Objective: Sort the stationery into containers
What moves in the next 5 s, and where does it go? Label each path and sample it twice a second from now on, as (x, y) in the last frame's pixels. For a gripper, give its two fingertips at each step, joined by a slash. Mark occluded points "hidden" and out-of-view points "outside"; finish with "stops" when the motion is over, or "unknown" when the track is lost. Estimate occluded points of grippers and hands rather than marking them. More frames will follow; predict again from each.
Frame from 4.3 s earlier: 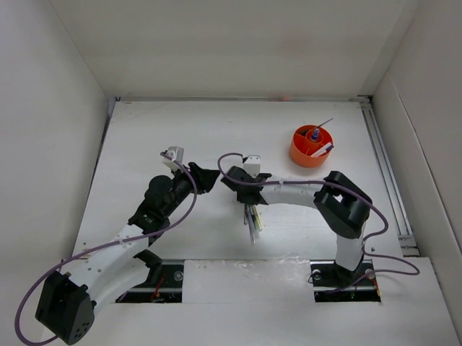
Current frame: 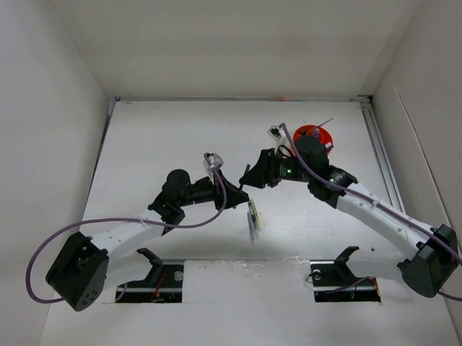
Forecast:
dark slim pen: (244, 179) (246, 180) (272, 161) (298, 143) hidden hidden hidden hidden hidden hidden (305, 152)
green pen with clear cap: (254, 218) (254, 218) (254, 218) (254, 218) (254, 218) (254, 218) (254, 218) (254, 218) hidden (272, 214) (270, 214)
yellow highlighter: (257, 215) (257, 215) (257, 215) (257, 215) (257, 215) (257, 215) (257, 215) (257, 215) hidden (279, 210) (291, 208)
left gripper: (249, 196)/(248, 199) (246, 193)/(251, 203) (235, 186)/(247, 199) (225, 183)/(240, 192) (224, 182)/(239, 193) (222, 180)/(240, 195) (233, 190)/(245, 210) (247, 217)/(250, 241) (260, 227)/(260, 248) (262, 229)/(260, 241) (254, 231)/(253, 238)
right gripper: (240, 180)/(244, 183) (245, 170)/(247, 173) (274, 152)/(277, 155) (301, 140)/(304, 143) (300, 142)/(306, 145) (296, 144)/(307, 147) (290, 149)/(301, 158) (282, 161)/(293, 169) (282, 163)/(295, 172) (284, 161)/(297, 171) (293, 167)/(304, 178)

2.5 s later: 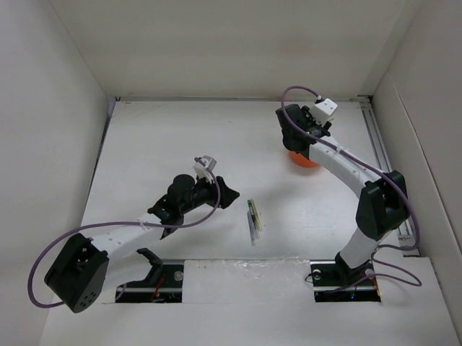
lavender grey pen: (251, 228) (251, 228) (251, 228) hidden hidden hidden hidden (242, 204) (231, 201) (245, 204) (264, 205)
green pen with clear cap: (254, 218) (254, 218) (254, 218) hidden (272, 214) (270, 215) stops
yellow highlighter: (257, 215) (257, 215) (257, 215) hidden (279, 210) (291, 208) (310, 202) (325, 195) (329, 195) stops
left gripper: (222, 180)/(240, 195) (234, 190)/(245, 211) (247, 217)/(250, 241) (260, 227)/(260, 248) (262, 229)/(260, 241) (254, 232)/(253, 238) (246, 226)/(245, 230) (240, 217)/(239, 221) (231, 216)/(229, 219) (243, 218)/(242, 221) (261, 215)/(261, 218)
right gripper: (296, 144)/(307, 147) (290, 149)/(301, 158) (282, 161)/(293, 169) (282, 163)/(295, 172) (284, 161)/(297, 171) (293, 167)/(304, 178) (308, 177)/(318, 191) (323, 185)/(331, 201) (332, 187)/(337, 203) (317, 178)/(331, 194) (286, 178)/(305, 191)

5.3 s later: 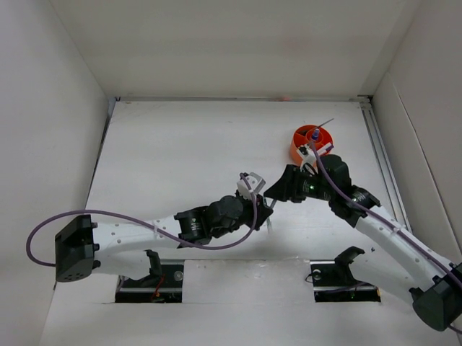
lavender grey pen: (273, 204) (276, 190) hidden hidden hidden hidden hidden hidden hidden hidden hidden
green pen with clear cap: (268, 215) hidden (268, 215) (268, 215) (268, 215) (268, 215) (268, 215) hidden hidden hidden (272, 186)
left gripper: (272, 209)/(272, 212) (266, 196)/(278, 211) (250, 182)/(263, 193) (249, 180)/(259, 191) (256, 181)/(263, 195) (262, 184)/(266, 199) (270, 199)/(270, 216) (274, 211)/(273, 227) (275, 218)/(275, 227) (272, 217)/(271, 222) (270, 204)/(270, 208)
right gripper: (263, 194)/(278, 200) (267, 180)/(273, 185) (288, 154)/(292, 158) (298, 144)/(301, 146) (296, 144)/(304, 147) (293, 144)/(304, 149) (287, 145)/(297, 158) (286, 156)/(297, 167) (285, 158)/(296, 169) (276, 157)/(290, 169) (272, 159)/(287, 171)

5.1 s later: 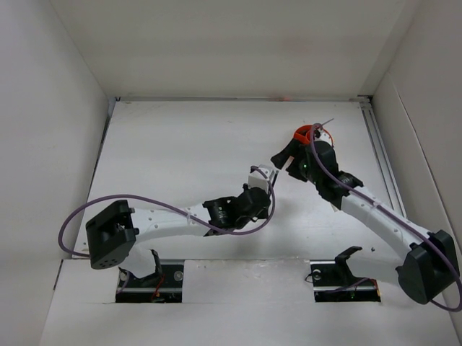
green pen with clear cap: (272, 186) (269, 182) (267, 172) (288, 152) (303, 151) stops
left gripper: (270, 200)/(269, 205) (264, 193)/(268, 200) (253, 182)/(265, 195) (243, 183)/(259, 193) (243, 183)/(260, 193) (243, 183)/(260, 193) (243, 183)/(260, 193) (246, 184)/(261, 195) (248, 186)/(263, 198) (250, 188)/(265, 200) (245, 186)/(264, 197)
right gripper: (271, 159)/(287, 171) (268, 162)/(280, 170) (266, 154)/(271, 158) (290, 139)/(293, 143) (299, 141)/(302, 143) (297, 143)/(301, 145) (296, 144)/(300, 146) (297, 145)/(307, 149) (310, 154)/(320, 164) (328, 180)/(336, 194) (326, 182)/(334, 200)

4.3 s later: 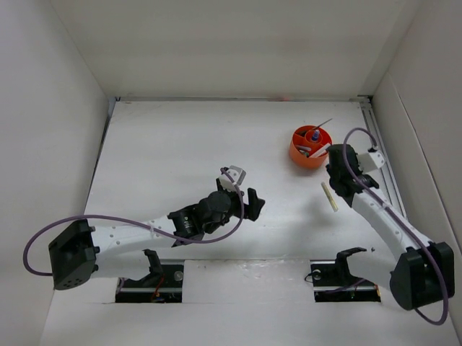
lavender grey pen: (304, 149) (304, 149) (304, 149) (304, 149) (304, 149) (300, 146) (296, 139) (298, 133) (300, 129) hidden hidden
green pen with clear cap: (303, 151) (303, 151) (303, 151) (303, 151) (303, 151) (299, 147) (296, 140) (297, 132) (300, 127) hidden hidden
yellow highlighter: (329, 196) (328, 195) (325, 195) (316, 198) (304, 200) (290, 205) (284, 207) (283, 208) (278, 207) (274, 203) (273, 198)
left gripper: (251, 188)/(265, 201) (247, 187)/(264, 198) (243, 186)/(263, 196) (246, 187)/(265, 197) (246, 186)/(264, 196) (246, 186)/(264, 196) (243, 185)/(263, 194) stops
right gripper: (328, 179)/(337, 192) (327, 181)/(335, 198) (325, 183)/(332, 201) (311, 186)/(322, 200) (297, 186)/(309, 196) (281, 188)/(295, 195) (272, 190)/(289, 196) (268, 192)/(287, 198) (270, 194)/(282, 198) (273, 192)/(278, 195) (272, 187)/(278, 190)

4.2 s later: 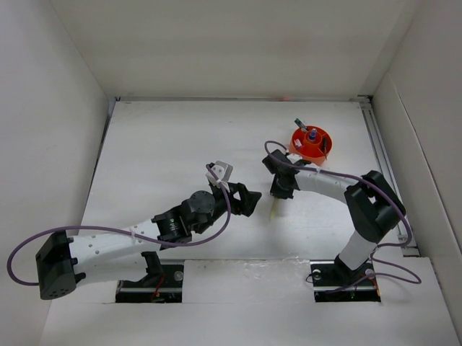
yellow highlighter: (274, 206) (274, 201) (273, 196) (272, 191) (272, 185) (271, 180) (270, 175) (270, 170) (269, 165) (268, 161) (262, 167)
left gripper: (242, 185)/(261, 193) (242, 183)/(261, 192) (241, 182)/(261, 192) (241, 180)/(261, 191) (241, 179)/(261, 190) (241, 178)/(261, 190) (240, 176)/(261, 189) (240, 175)/(261, 188) (240, 174)/(261, 187) (240, 173)/(261, 187) (247, 177)/(260, 187)
right gripper: (273, 195)/(279, 197) (272, 190)/(278, 193) (272, 185)/(277, 188) (272, 180)/(277, 183) (271, 175)/(276, 178) (271, 170)/(275, 173) (270, 165)/(275, 168) (270, 160)/(274, 163) (270, 155)/(273, 158) (268, 151)/(272, 154) (260, 156)/(266, 162)

